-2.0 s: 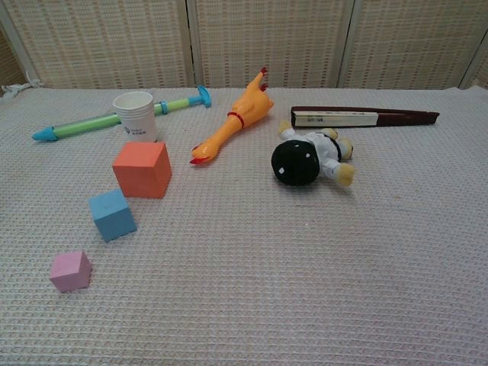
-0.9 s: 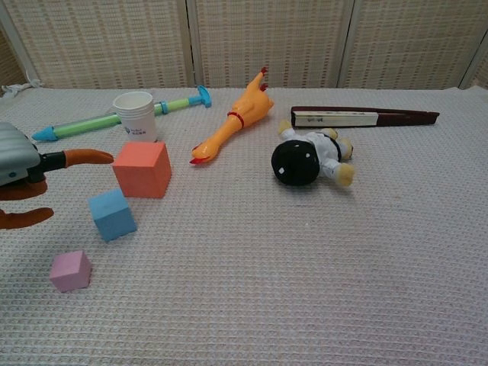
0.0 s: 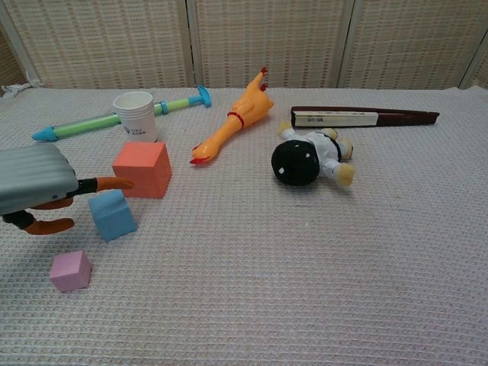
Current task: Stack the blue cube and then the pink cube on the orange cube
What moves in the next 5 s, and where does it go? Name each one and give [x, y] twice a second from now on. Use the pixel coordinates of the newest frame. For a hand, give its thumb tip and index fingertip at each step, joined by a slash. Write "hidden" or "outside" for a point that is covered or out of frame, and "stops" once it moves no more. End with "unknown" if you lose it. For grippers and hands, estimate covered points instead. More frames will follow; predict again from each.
blue cube: [112, 215] [111, 218] [102, 215] [86, 194] [85, 161] [103, 135] [135, 129] [142, 126] [142, 133] [142, 137] [139, 142]
robot hand: [73, 223]/[133, 185] [79, 225]/[129, 199] [81, 221]/[118, 200] [64, 200]/[101, 175] [66, 166]/[95, 139] [92, 138]/[107, 115] [126, 129]/[136, 108] [137, 126]/[143, 106] [137, 134]/[143, 114] [138, 138]/[145, 117] [135, 143]/[142, 122]

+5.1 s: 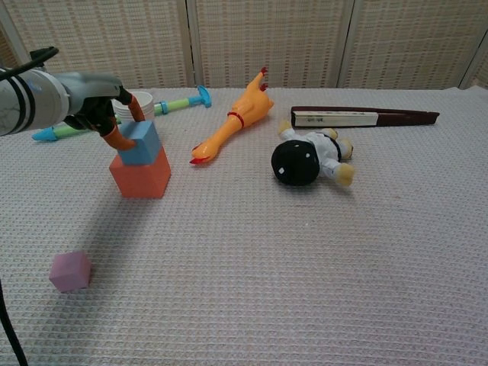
pink cube: [71, 271] [71, 271] [71, 271] [71, 271] [71, 271] [71, 271] [71, 271] [71, 271] [69, 273] [70, 250] [75, 175]
robot hand: [135, 143]/[141, 123] [137, 144]/[144, 123] [138, 143]/[148, 121] [139, 148]/[154, 112] [100, 169]/[133, 113] [34, 266]/[86, 197] [51, 306]/[96, 243] [58, 292]/[89, 249] [62, 288]/[83, 256] [64, 264]/[82, 235] [69, 186]/[88, 161]

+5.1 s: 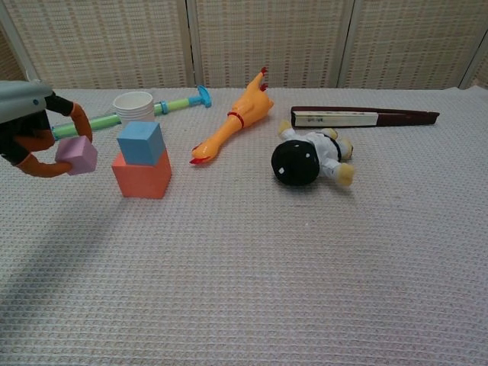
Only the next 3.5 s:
pink cube: [76, 156] [122, 110] [130, 112] [136, 115] [137, 118] stops
robot hand: [71, 165]/[89, 142] [118, 119]/[133, 97] [126, 121]/[142, 101] [131, 124]/[147, 105] [132, 126]/[148, 107] [130, 129]/[150, 104] [114, 129]/[143, 88] [92, 129]/[126, 75]

